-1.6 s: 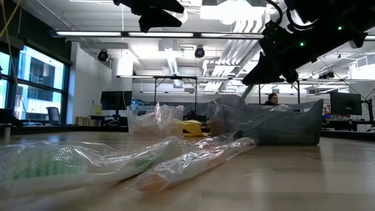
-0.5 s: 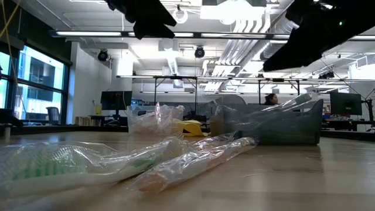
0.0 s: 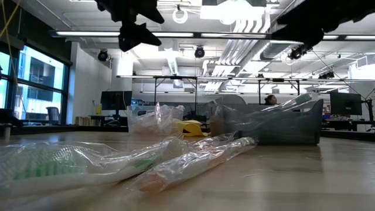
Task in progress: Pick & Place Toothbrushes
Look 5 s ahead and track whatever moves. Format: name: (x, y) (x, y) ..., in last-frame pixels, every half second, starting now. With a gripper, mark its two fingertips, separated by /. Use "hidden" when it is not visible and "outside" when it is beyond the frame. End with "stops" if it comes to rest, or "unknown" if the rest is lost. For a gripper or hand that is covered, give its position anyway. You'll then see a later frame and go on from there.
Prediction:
wrapped green toothbrush: (94, 166) (94, 166) (94, 166) (94, 166) (94, 166) (95, 166) (96, 166) (113, 147) (138, 124) (183, 108) (228, 91)
wrapped orange toothbrush: (202, 145) (202, 145) (202, 145) (202, 145) (202, 145) (202, 145) (202, 145) (228, 148) (253, 151) stops
wrapped orange toothbrush: (196, 163) (196, 163) (196, 163) (196, 163) (196, 163) (199, 163) (204, 164) (230, 166) (255, 169) stops
robot's left gripper: (160, 44)/(162, 23) (155, 44)/(161, 19) (155, 36)/(166, 0) (180, 39)/(199, 9) (128, 106)/(152, 92) (117, 136)/(141, 127) (118, 179)/(145, 174) (135, 177)/(138, 176) (136, 104)/(136, 104) (207, 38)/(207, 38) (244, 43)/(244, 43)
robot's right gripper: (276, 25)/(271, 37) outside/(276, 17) outside/(274, 18) outside/(279, 15) outside/(285, 24) (310, 3)/(286, 29) (310, 4)/(287, 30) (316, 1)/(290, 29) outside/(293, 28) outside outside

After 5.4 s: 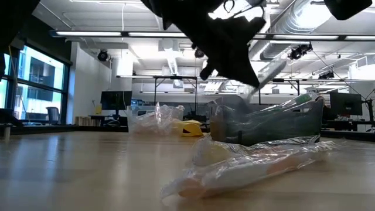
wrapped green toothbrush: (264, 78) (267, 101) (268, 110) stops
wrapped orange toothbrush: (253, 151) (253, 151) (253, 151) (253, 151) (253, 151) (253, 151) (250, 149) (251, 139) (258, 127) hidden hidden
wrapped orange toothbrush: (255, 169) (255, 169) (255, 169) (255, 169) (255, 169) (255, 169) (253, 168) (257, 166) (262, 165) stops
robot's left gripper: (256, 82)/(256, 82) (252, 93)/(254, 92) (245, 83)/(251, 79) (220, 58)/(220, 58) (172, 47)/(172, 47) (139, 17)/(139, 17) (146, 4)/(146, 4) (147, 2)/(147, 2) outside outside outside
robot's right gripper: outside outside outside outside (284, 12)/(260, 30) (287, 109)/(261, 110) (291, 156)/(275, 151) (287, 154)/(285, 153) (297, 77)/(295, 78) outside outside

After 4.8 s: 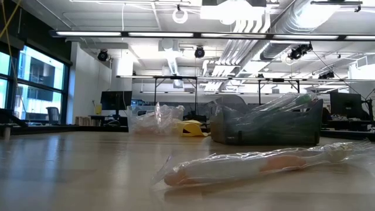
wrapped orange toothbrush: hidden hidden hidden hidden hidden hidden hidden (164, 78) (164, 106) (164, 109) (164, 110)
robot's left gripper: outside outside outside outside outside outside (176, 33)/(176, 33) (166, 66)/(166, 65) (168, 94)/(169, 94) (163, 97)/(173, 91) (162, 81)/(171, 75)
robot's right gripper: outside outside outside outside outside outside/(253, 4) outside/(258, 16) (263, 4)/(260, 21) (267, 5)/(262, 23) stops

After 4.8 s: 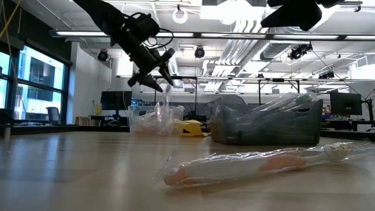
wrapped orange toothbrush: (165, 109) (163, 112) (162, 115) (161, 118) stops
wrapped orange toothbrush: (262, 165) (262, 165) (262, 165) (262, 165) (262, 165) (262, 165) (262, 165) (262, 165) (263, 159) (272, 81) (281, 6)
robot's left gripper: (163, 91)/(172, 85) (159, 64)/(167, 58) (156, 65)/(164, 59) (167, 35)/(172, 28) outside outside outside outside outside outside outside
robot's right gripper: (268, 5)/(262, 24) (268, 5)/(262, 23) (268, 3)/(262, 23) outside/(264, 18) outside/(259, 3) outside/(252, 4) (342, 122)/(299, 120) (343, 152)/(309, 142) (344, 166)/(326, 159) (352, 147)/(350, 147) outside

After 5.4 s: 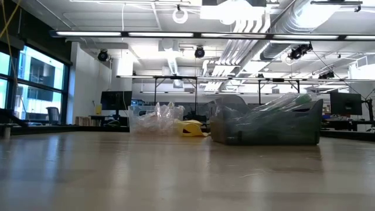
wrapped orange toothbrush: hidden hidden hidden hidden hidden (165, 50) (158, 95) (159, 108) (162, 110) (159, 118) (159, 118)
robot's left gripper: outside outside outside outside outside (164, 39)/(165, 38) (157, 81)/(158, 80) (156, 100)/(162, 95) (158, 92)/(168, 84) (160, 87)/(168, 79) (166, 85)/(166, 85)
robot's right gripper: outside outside outside outside outside (213, 9)/(219, 18) (214, 11)/(220, 20) (214, 11)/(220, 20) (214, 11)/(220, 20) (214, 12)/(220, 20) (217, 20)/(217, 21)

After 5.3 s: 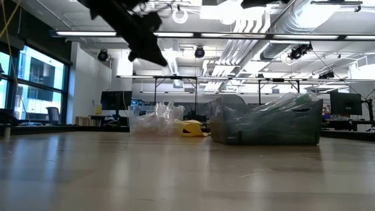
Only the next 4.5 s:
robot's left gripper: (166, 66)/(166, 66) (137, 31)/(137, 31) (112, 29)/(112, 29) (99, 22)/(99, 22) (87, 17)/(87, 17) (81, 41)/(81, 41) (70, 44)/(70, 44) (79, 48)/(79, 48) stops
robot's right gripper: (240, 9)/(240, 9) outside (271, 3)/(271, 3) (297, 7)/(297, 7) (306, 10)/(306, 10) (303, 19)/(303, 19) (298, 52)/(298, 52) stops

